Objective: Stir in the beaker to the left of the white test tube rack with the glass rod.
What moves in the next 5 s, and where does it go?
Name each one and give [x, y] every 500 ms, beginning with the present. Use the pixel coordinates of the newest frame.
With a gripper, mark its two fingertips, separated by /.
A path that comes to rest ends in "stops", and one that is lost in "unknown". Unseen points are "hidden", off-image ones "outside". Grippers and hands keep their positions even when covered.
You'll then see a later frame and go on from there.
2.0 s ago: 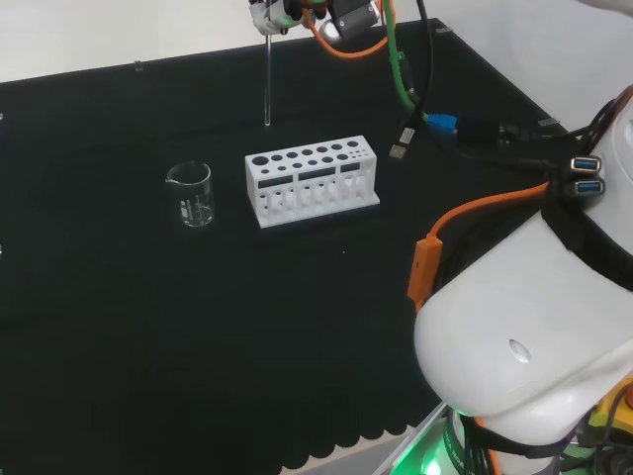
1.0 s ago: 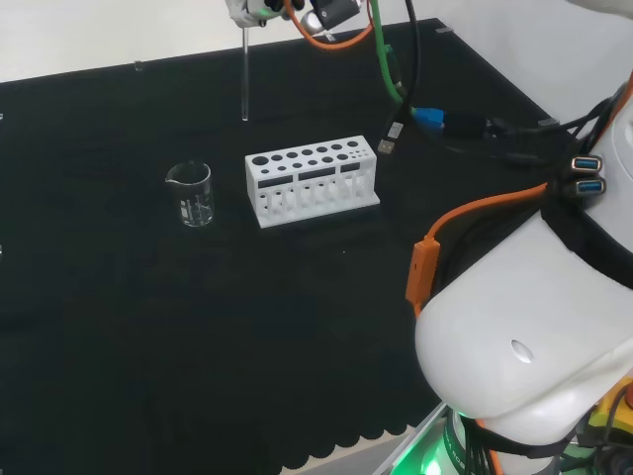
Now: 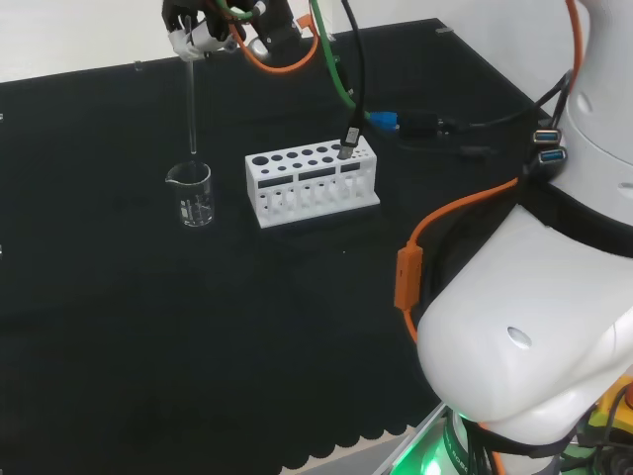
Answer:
glass rod: [191, 85] [190, 101] [188, 117] [181, 137] [177, 144] [182, 135] [207, 134] [202, 145] [176, 149] [178, 146] [179, 144]
robot gripper: [184, 54]/[196, 54] [183, 70]/[195, 70] [181, 87]/[193, 87] [174, 107]/[186, 107] [169, 114]/[181, 114] [175, 103]/[187, 103] [202, 104]/[214, 104] [195, 116]/[207, 116] [167, 118]/[178, 118] [169, 116]/[181, 116] [171, 113]/[183, 113]

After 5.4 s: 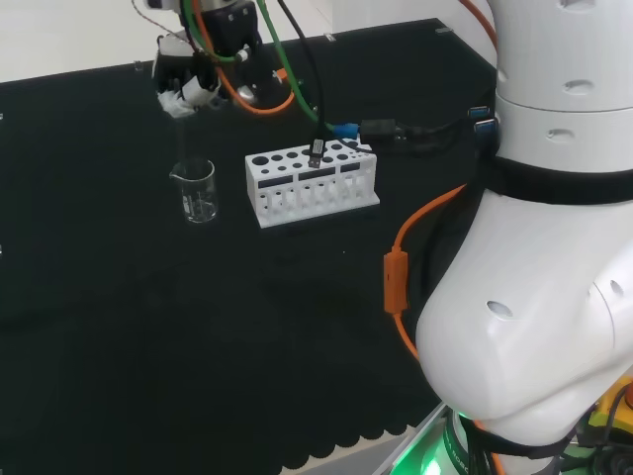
glass rod: [180, 142] [189, 142] [198, 143] [192, 144] [179, 142] [194, 137] [183, 139] [176, 141] [179, 138] [199, 135] [205, 139]
robot gripper: [173, 111]/[185, 111] [183, 112]/[194, 112] [192, 112]/[204, 112] [185, 114]/[197, 114] [170, 113]/[182, 113] [187, 105]/[199, 105] [176, 109]/[188, 109] [165, 111]/[177, 110] [169, 107]/[180, 107] [192, 103]/[204, 103] [199, 109]/[211, 109]

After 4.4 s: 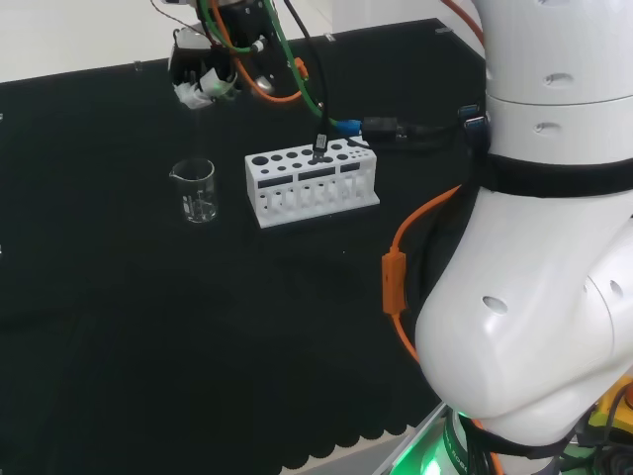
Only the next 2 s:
glass rod: [197, 134] [208, 139] [196, 142] [186, 144] [184, 141]
robot gripper: [190, 102]/[202, 102] [202, 108]/[214, 108] [189, 112]/[200, 112] [178, 114]/[190, 114] [176, 110]/[188, 110]

